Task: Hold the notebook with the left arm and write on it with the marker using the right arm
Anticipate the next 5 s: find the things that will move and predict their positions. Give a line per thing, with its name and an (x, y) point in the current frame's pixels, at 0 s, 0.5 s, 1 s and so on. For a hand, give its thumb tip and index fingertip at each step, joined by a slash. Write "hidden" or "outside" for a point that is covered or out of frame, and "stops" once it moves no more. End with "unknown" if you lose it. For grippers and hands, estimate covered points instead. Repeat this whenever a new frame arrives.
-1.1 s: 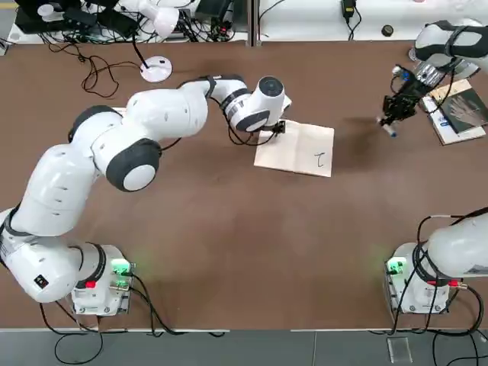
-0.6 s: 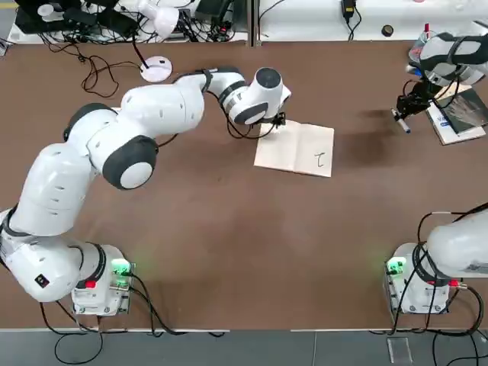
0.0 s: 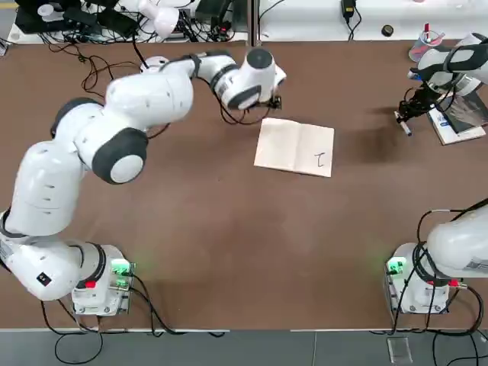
left robot hand: (250, 108)/(274, 110) (228, 84)/(255, 85) (194, 56)/(222, 56) (163, 42)/(194, 41) (124, 37)/(153, 34) (84, 37)/(114, 30) (60, 35)/(93, 29) (41, 34)/(75, 29) (31, 33)/(68, 29) (27, 32)/(65, 29) (25, 31)/(63, 29)
right robot hand: (404, 120)/(398, 121) (406, 121)/(400, 122) (406, 121)/(400, 122) (406, 124)/(397, 121) (402, 117)/(393, 116) (398, 98)/(385, 99) (416, 74)/(397, 78) (440, 50)/(414, 57) (449, 42)/(418, 48) (455, 36)/(423, 41) (459, 34)/(425, 38)

